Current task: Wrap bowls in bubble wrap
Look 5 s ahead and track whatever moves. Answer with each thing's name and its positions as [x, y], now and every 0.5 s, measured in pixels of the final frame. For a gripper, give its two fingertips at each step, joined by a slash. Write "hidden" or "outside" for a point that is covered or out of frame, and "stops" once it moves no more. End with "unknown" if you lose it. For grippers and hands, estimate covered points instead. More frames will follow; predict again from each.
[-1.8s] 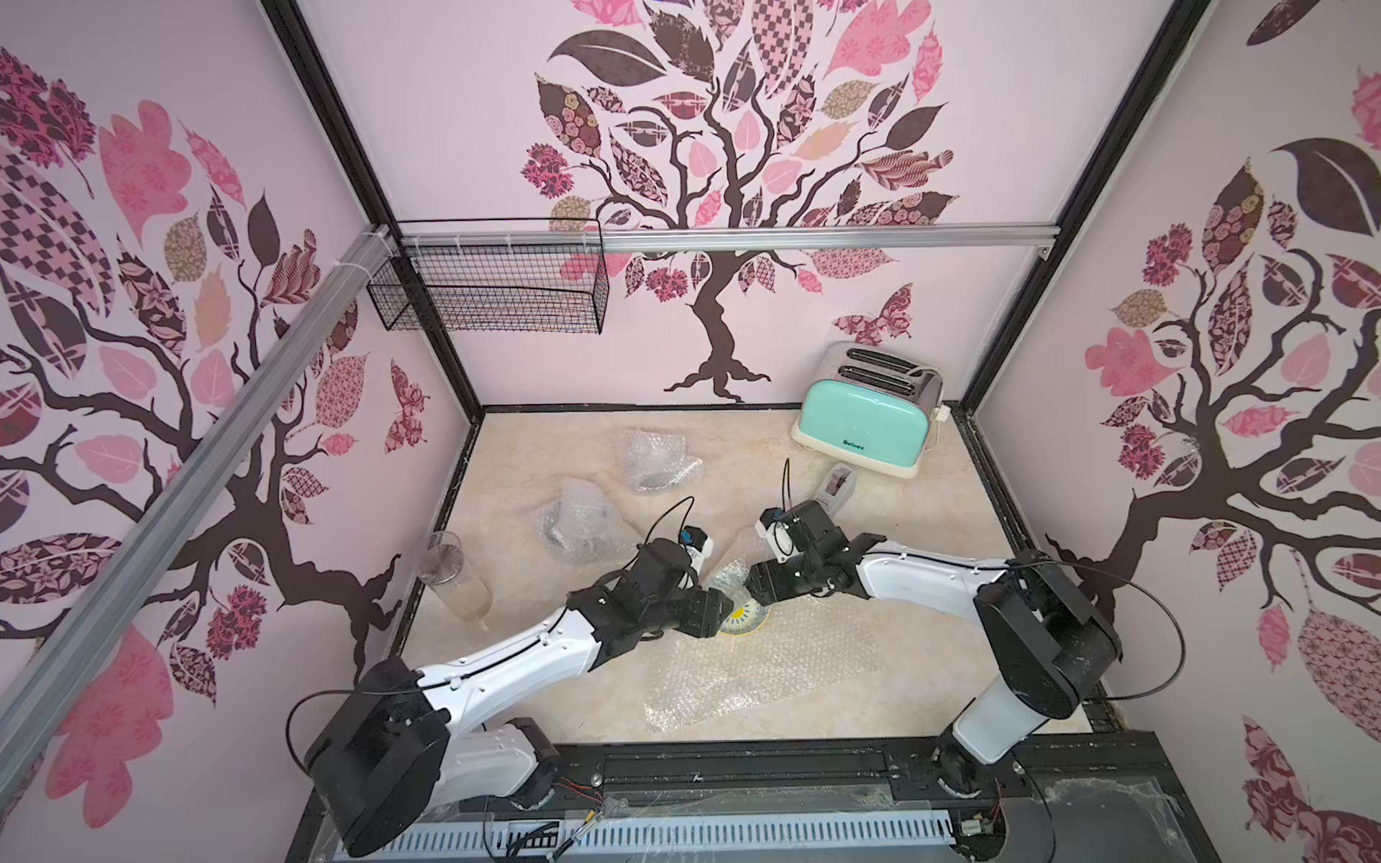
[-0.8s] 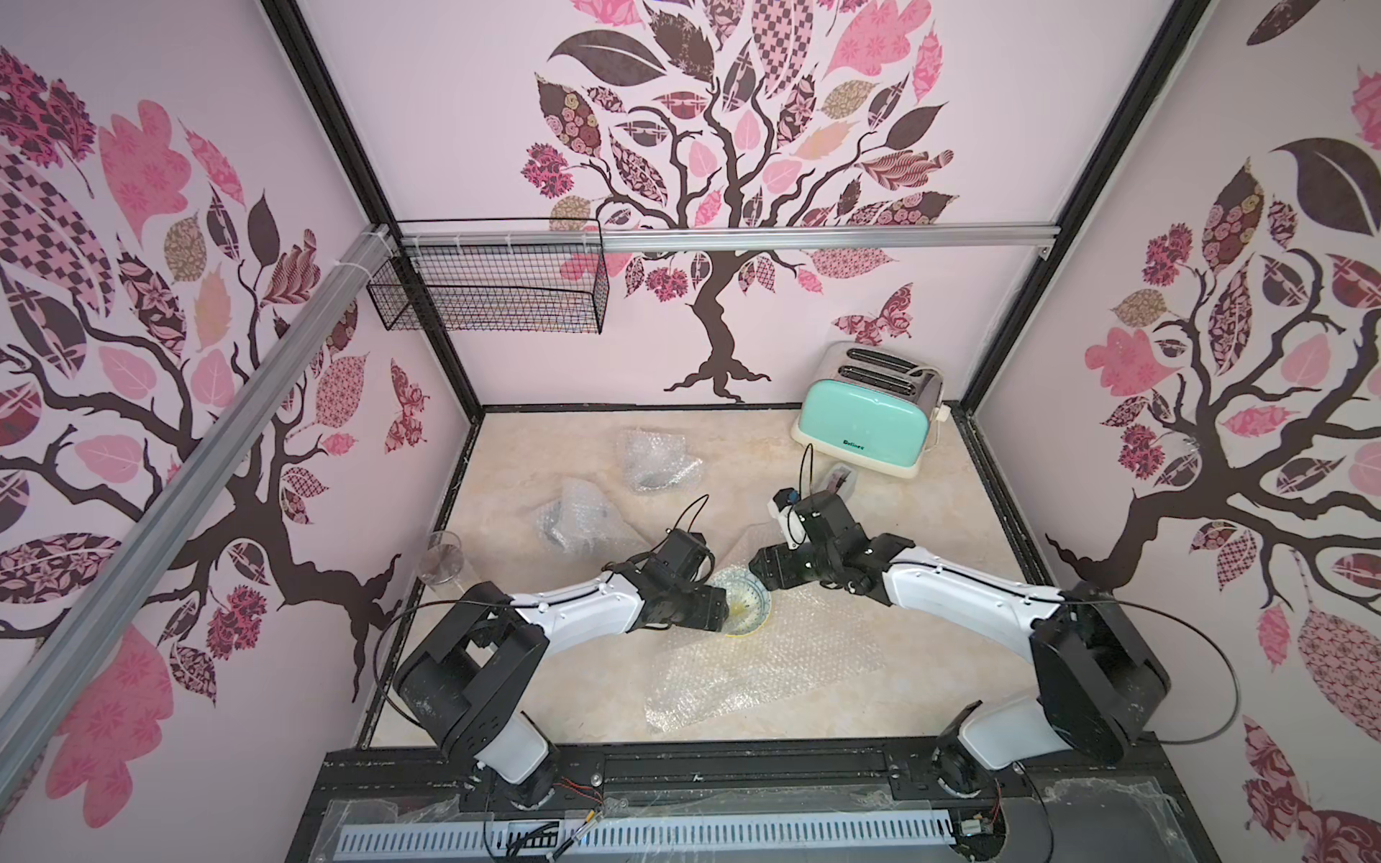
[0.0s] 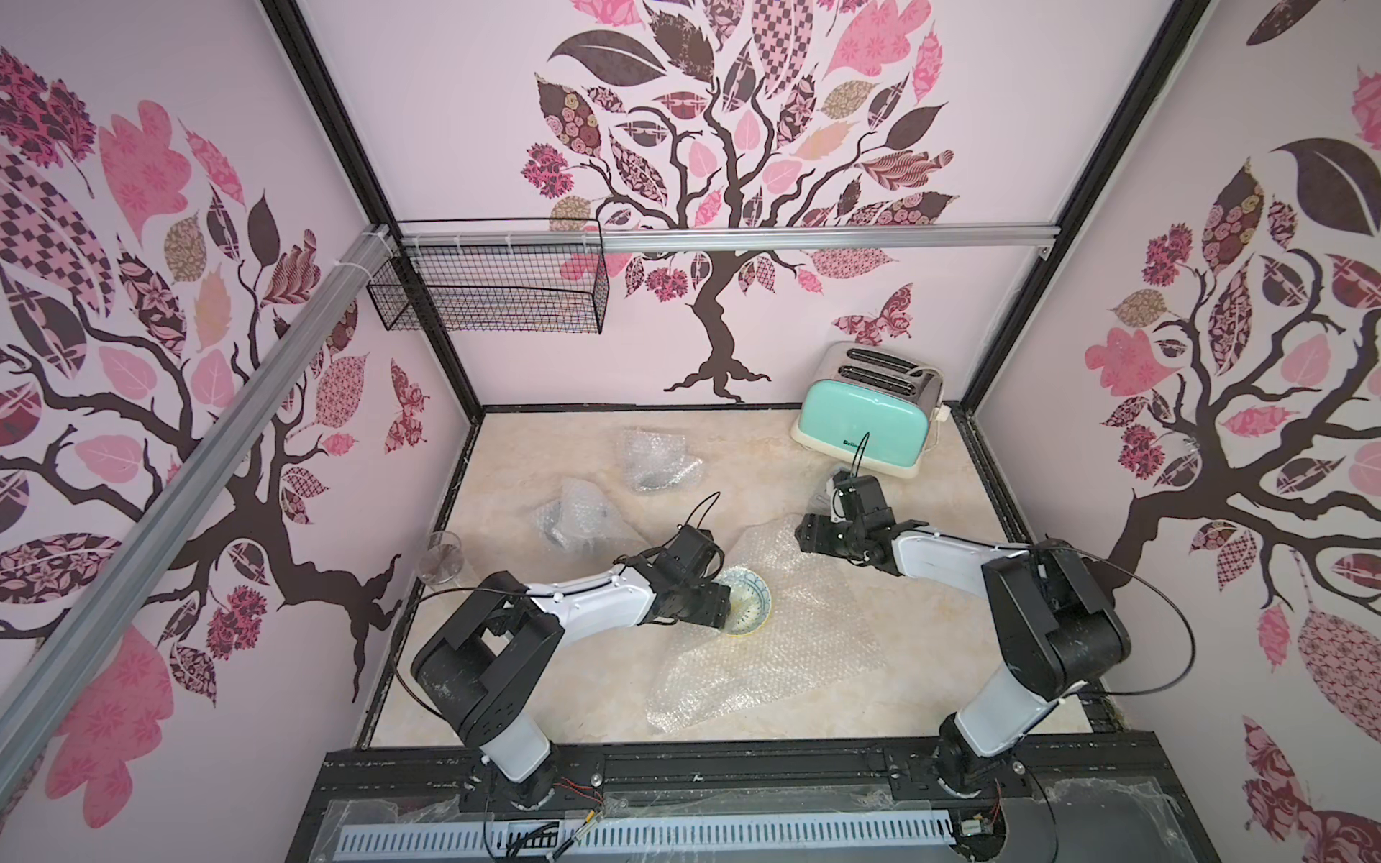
bubble wrap sheet: [766, 626] [766, 626] [761, 639] [750, 651] stops
robot's left gripper: [690, 603]/[727, 610] [692, 600]/[728, 607] [693, 600]/[729, 607] [695, 599]/[731, 606] [694, 600]/[731, 607] [677, 595]/[721, 598] [686, 587]/[727, 581] [695, 603]/[735, 601] stops
robot's right gripper: [796, 532]/[828, 537] [783, 527]/[805, 532] [771, 534]/[775, 534] [744, 605]/[747, 604] [740, 614]/[742, 613] [740, 617]/[743, 616] [739, 618]/[742, 617] [736, 622]/[741, 620] [732, 608]/[746, 599] [713, 688]/[720, 660] [685, 736]/[692, 692]

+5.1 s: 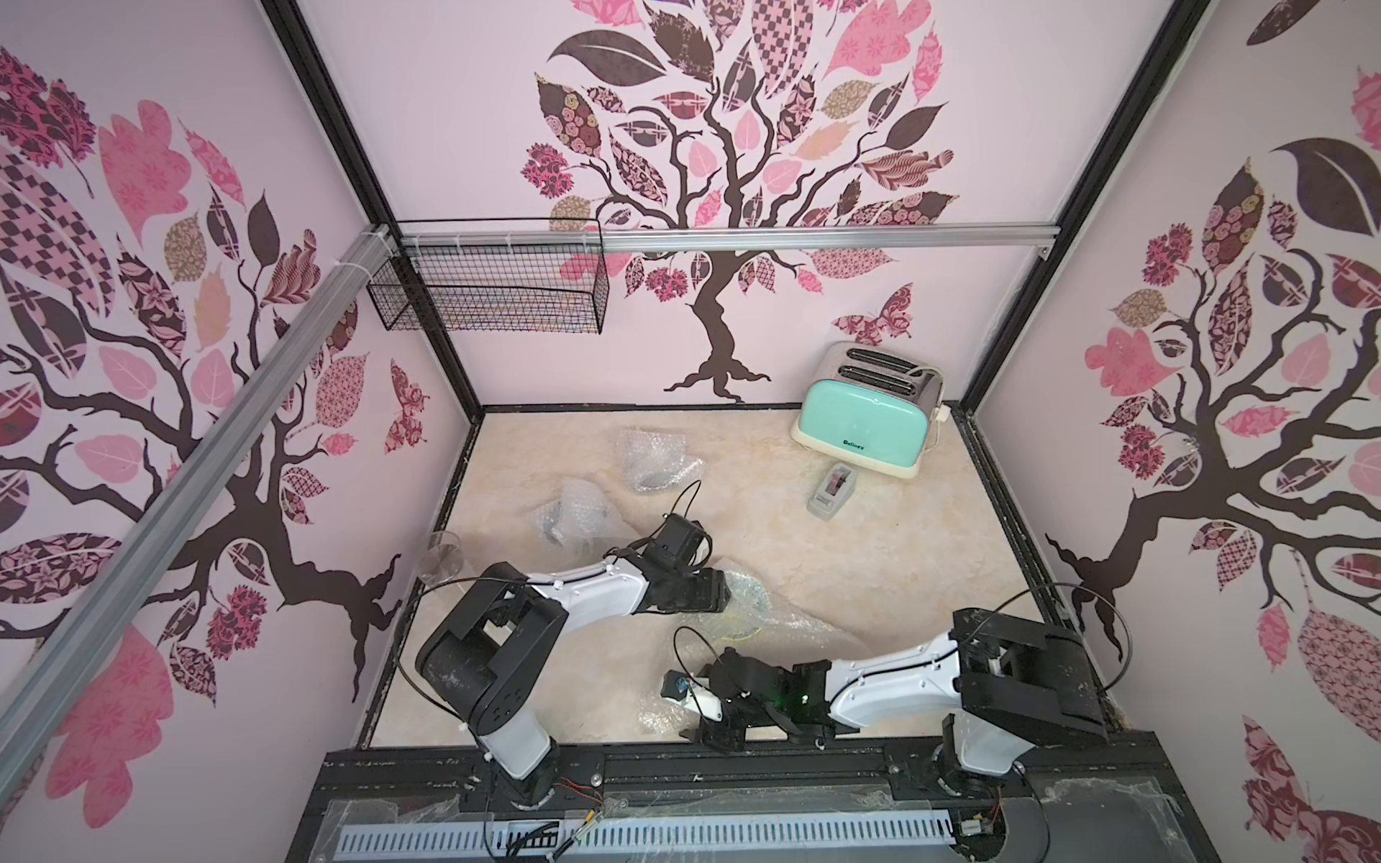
bubble wrap sheet: [749, 654] [751, 654] [755, 632] [759, 618] [762, 607] [760, 602] stops
robot's left gripper: [697, 599]/[728, 598] [697, 598]/[727, 597] [697, 598]/[726, 597] [698, 599]/[723, 597] [699, 600]/[724, 598] [668, 605]/[707, 599] [654, 601]/[695, 595] [682, 608]/[723, 609] [694, 597]/[737, 595] [683, 596]/[722, 591] [687, 590]/[724, 586]
robot's right gripper: [681, 737]/[688, 693] [682, 720]/[684, 705] [704, 650]/[705, 648] [742, 601]/[744, 600] [751, 593]/[753, 592] [748, 591]/[750, 591] [751, 593]/[753, 592] [750, 593]/[752, 592] [749, 594]/[751, 594] [748, 591]/[751, 591] [773, 569]/[793, 561]

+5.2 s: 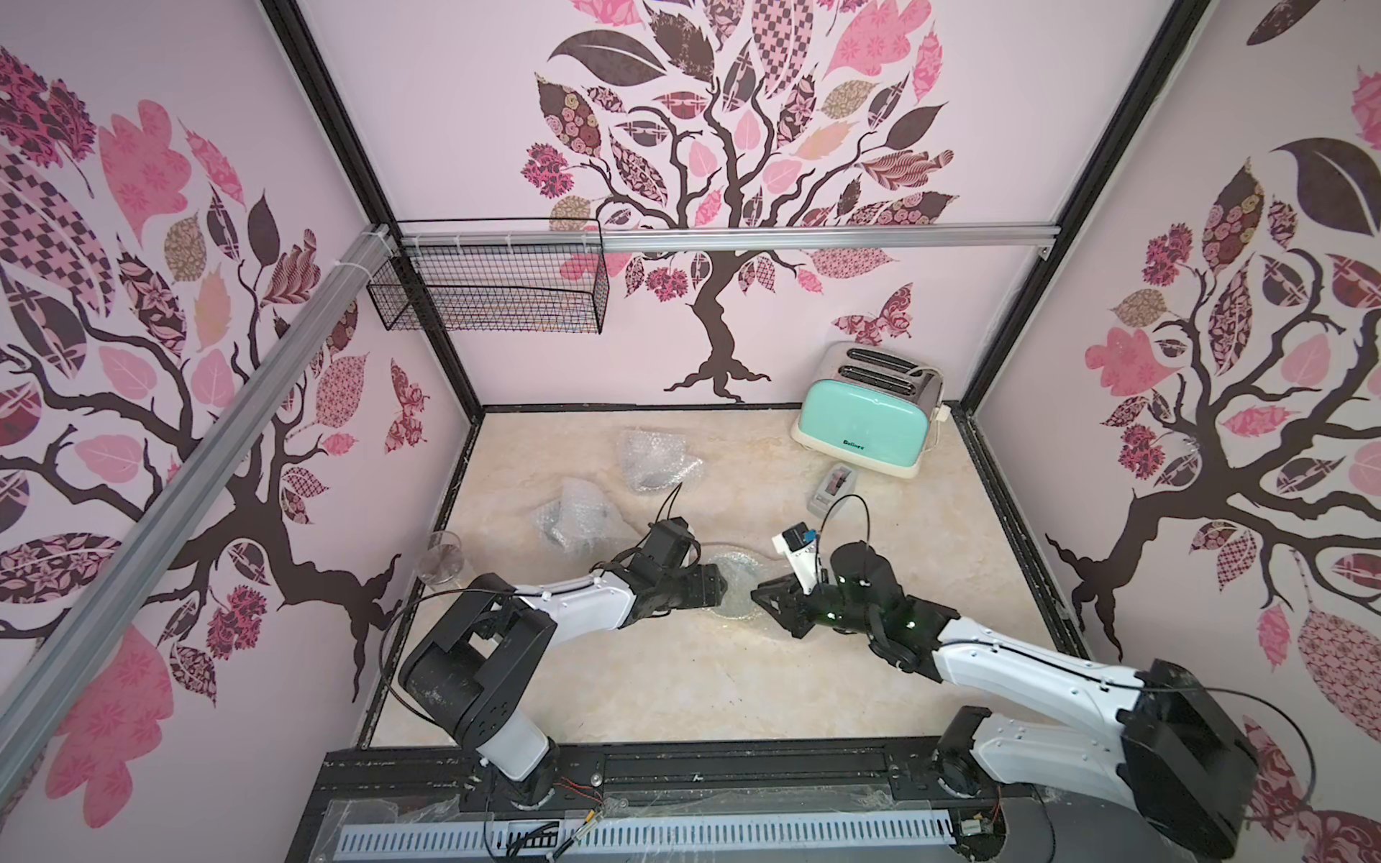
robot's right gripper: [751, 595]/[758, 589] [730, 573]/[735, 570] [735, 571]/[740, 569] [733, 572]/[740, 569] [815, 543]/[843, 545] [863, 573]/[891, 588] [850, 578]/[871, 590] [849, 577]/[854, 580] [829, 563]/[830, 563] [760, 589]/[761, 588] [728, 575]/[728, 575]

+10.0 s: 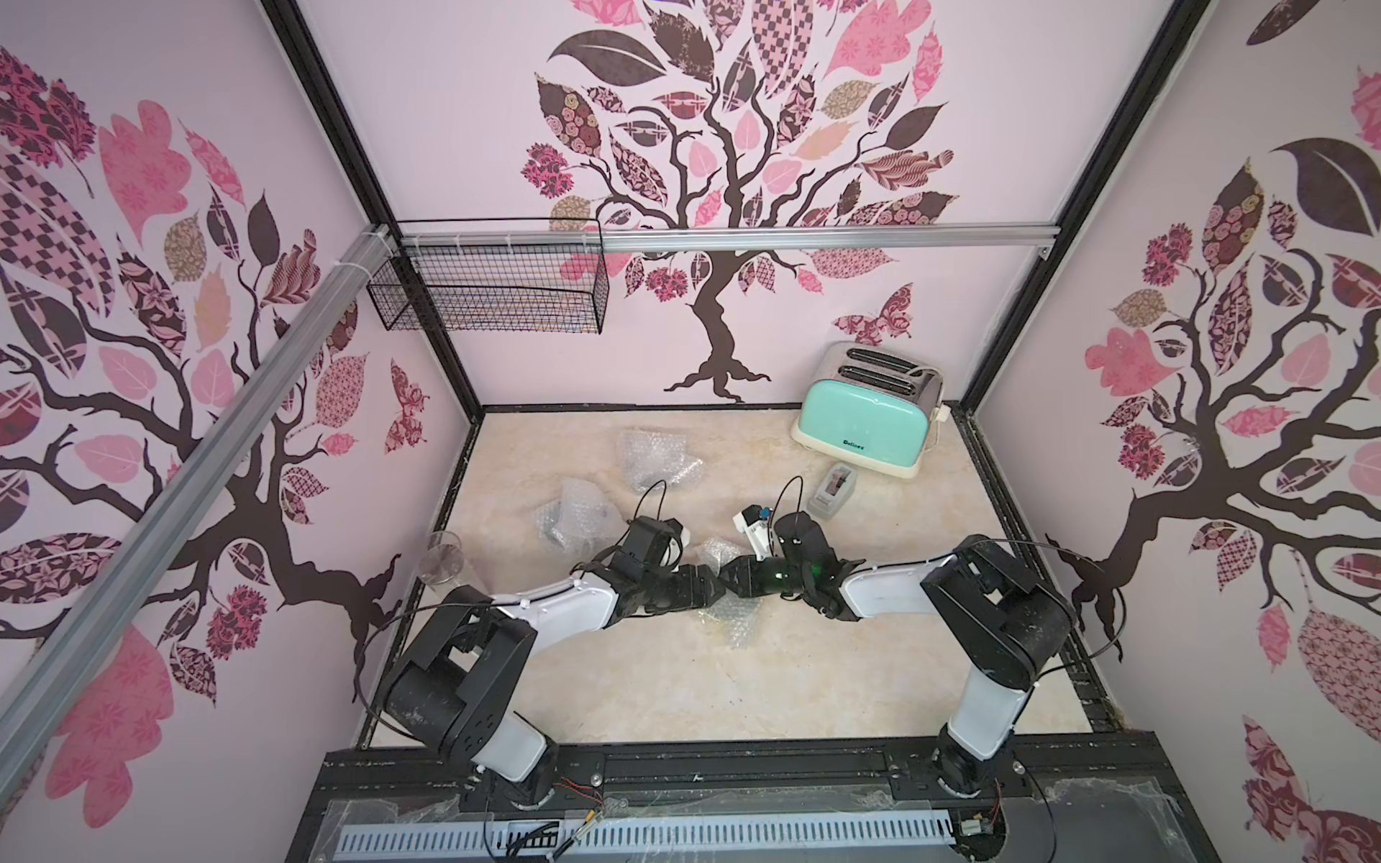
robot's left gripper: [691, 596]/[724, 590] [688, 549]/[725, 535] [687, 573]/[716, 564] [686, 573]/[702, 567] [696, 576]/[701, 574] [699, 585]/[701, 584] stops
robot's right gripper: [712, 577]/[714, 577] [710, 579]/[713, 579] [710, 581]/[715, 580] [716, 585]/[723, 583] [718, 585]/[726, 582] [731, 576]/[740, 572] [753, 577]/[763, 572] [806, 512]/[819, 516] [831, 486]/[842, 495] [826, 490]/[836, 499] [821, 487]/[829, 496]

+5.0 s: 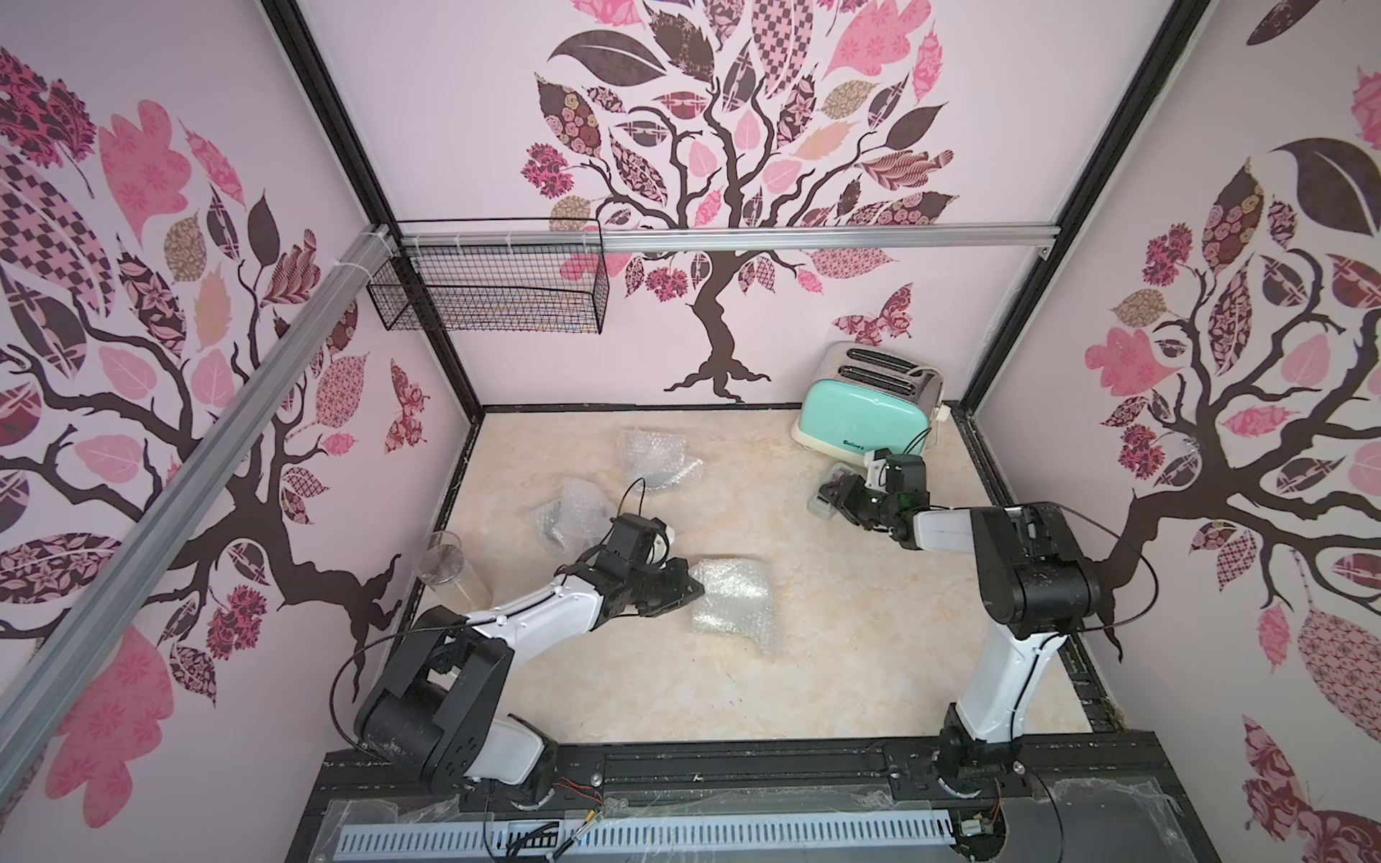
robot's right gripper: [821, 487]/[829, 496] [823, 489]/[826, 493] [824, 489]/[825, 490] [824, 481]/[824, 482] [808, 499]/[809, 499] [812, 515]/[812, 515] [814, 521]/[815, 521] [815, 519]/[815, 520] [813, 521]/[814, 522] [810, 518]/[810, 519] [751, 581]/[751, 581]

